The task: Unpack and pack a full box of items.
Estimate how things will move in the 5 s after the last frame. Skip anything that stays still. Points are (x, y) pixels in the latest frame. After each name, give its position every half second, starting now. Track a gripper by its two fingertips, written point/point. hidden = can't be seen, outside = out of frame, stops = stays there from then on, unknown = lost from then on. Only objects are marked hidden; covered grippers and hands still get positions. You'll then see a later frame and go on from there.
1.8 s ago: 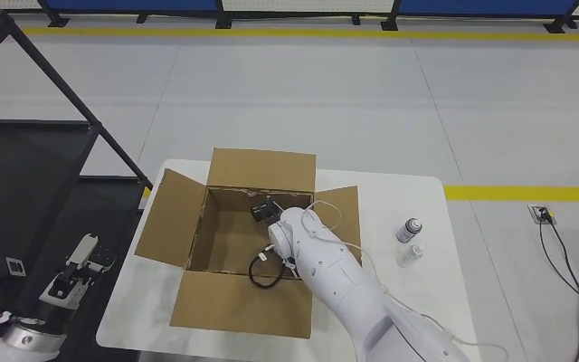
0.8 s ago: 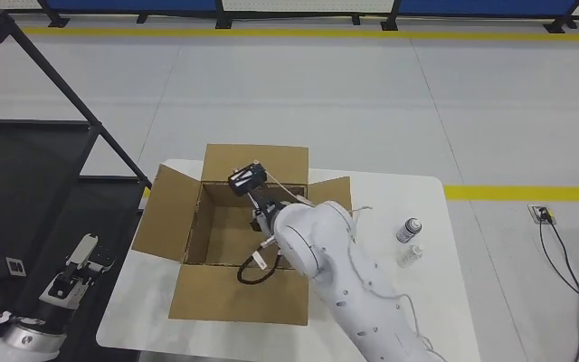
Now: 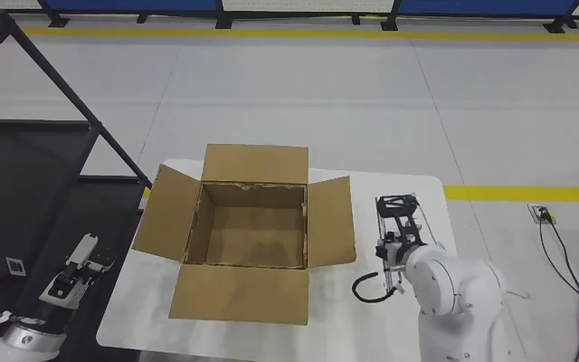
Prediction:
cardboard box: (249, 231) (249, 231) (249, 231) (249, 231) (249, 231) (249, 231) (247, 233) (246, 239) (248, 244) stops
metal rod with black band: (384, 245) (382, 256) (380, 267) (378, 276) stops
robot's left gripper: (104, 249)/(91, 237) (104, 249)/(91, 237) (104, 249)/(91, 237) (104, 249)/(91, 237) (103, 248)/(91, 237) (71, 252)/(53, 236) (82, 251)/(65, 235) (83, 249)/(65, 234) (89, 248)/(71, 233) (86, 249)/(67, 235) (88, 253)/(74, 240)
robot's right gripper: (381, 241)/(382, 241) (378, 264)/(379, 264) (377, 270)/(379, 270) (370, 268)/(387, 268) (350, 218)/(393, 221) (335, 209)/(359, 214) (337, 218)/(338, 219) (334, 226)/(334, 226) (340, 236)/(340, 236) (336, 227)/(357, 230) (335, 223)/(371, 218)

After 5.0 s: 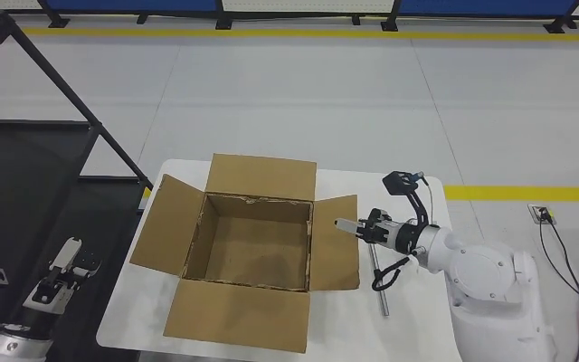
robot's left gripper: (88, 253)/(74, 240) (88, 253)/(74, 240) (97, 252)/(87, 240) (97, 252)/(88, 240) (89, 248)/(79, 232) (88, 247)/(78, 231) (85, 247)/(74, 230) stops
robot's right gripper: (335, 223)/(371, 218) (333, 224)/(370, 219) (346, 231)/(390, 213) (346, 232)/(390, 213) (353, 306)/(397, 261) (354, 318)/(396, 274) (354, 297)/(397, 266) (362, 286)/(405, 268) (355, 286)/(400, 269) (362, 274)/(389, 270) (365, 272)/(384, 270)

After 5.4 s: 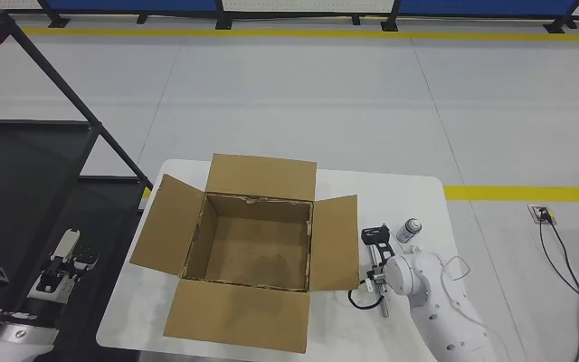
metal rod with black band: (378, 277) (381, 272) (389, 242) (332, 228) (230, 233) (226, 239) (227, 240) (236, 237) (247, 238) (258, 249) (260, 258)
robot's right gripper: (369, 274)/(380, 272) (375, 273)/(377, 273) (404, 234)/(407, 234) (334, 203)/(337, 202) (231, 235)/(233, 232) (220, 244)/(221, 242) (220, 244)/(221, 242) (220, 244)/(221, 242) (243, 227)/(244, 225) (253, 245)/(255, 244) (251, 257)/(264, 244)

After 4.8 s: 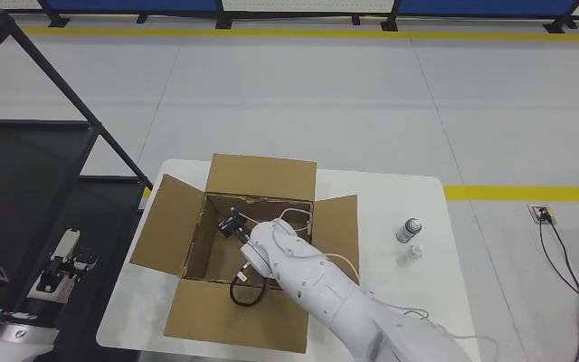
small white bottle: (410, 256) (410, 256) (410, 256) (410, 256) (410, 256) (410, 256) (410, 256) (421, 244) (337, 229) (271, 220) hidden
robot's right gripper: (255, 250)/(258, 248) (245, 255)/(259, 242) (214, 244)/(234, 225) (268, 226)/(303, 208) (383, 263)/(451, 267) (386, 251)/(441, 261) (394, 247)/(422, 252) (416, 238)/(427, 240) (326, 213)/(339, 209) (250, 208)/(259, 202) (251, 227)/(259, 221)

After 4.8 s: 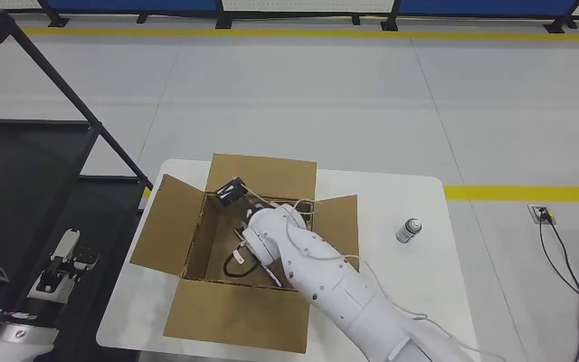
small spray can: (409, 231) (409, 231) (409, 231) (409, 231) hidden (409, 231) (409, 225) (355, 217) (262, 212) hidden hidden
robot's right gripper: (248, 220)/(256, 214) (246, 235)/(264, 222) (231, 234)/(270, 206) (299, 209)/(349, 195) (394, 218)/(448, 225) (389, 218)/(430, 225) (399, 222)/(421, 226) (386, 188)/(403, 188) (249, 216)/(261, 203) (252, 238)/(260, 227) (252, 248)/(266, 231)

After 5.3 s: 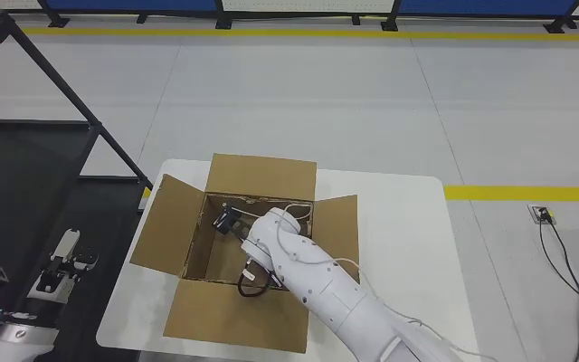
robot's left gripper: (85, 249)/(73, 231) (84, 250)/(72, 231) (123, 248)/(132, 235) (141, 246)/(154, 241) (167, 249)/(185, 250) (189, 252)/(211, 252) (199, 251)/(220, 243) (196, 250)/(219, 239) (197, 248)/(220, 237) (150, 254)/(165, 245) (150, 311)/(162, 314)
robot's right gripper: (249, 249)/(265, 229) (236, 253)/(267, 216) (247, 244)/(301, 208) (327, 239)/(379, 235) (323, 243)/(366, 242) (295, 249)/(317, 231) (264, 224)/(290, 221) (253, 230)/(291, 222) (249, 232)/(289, 223) (248, 227)/(288, 212) (272, 197)/(307, 198)

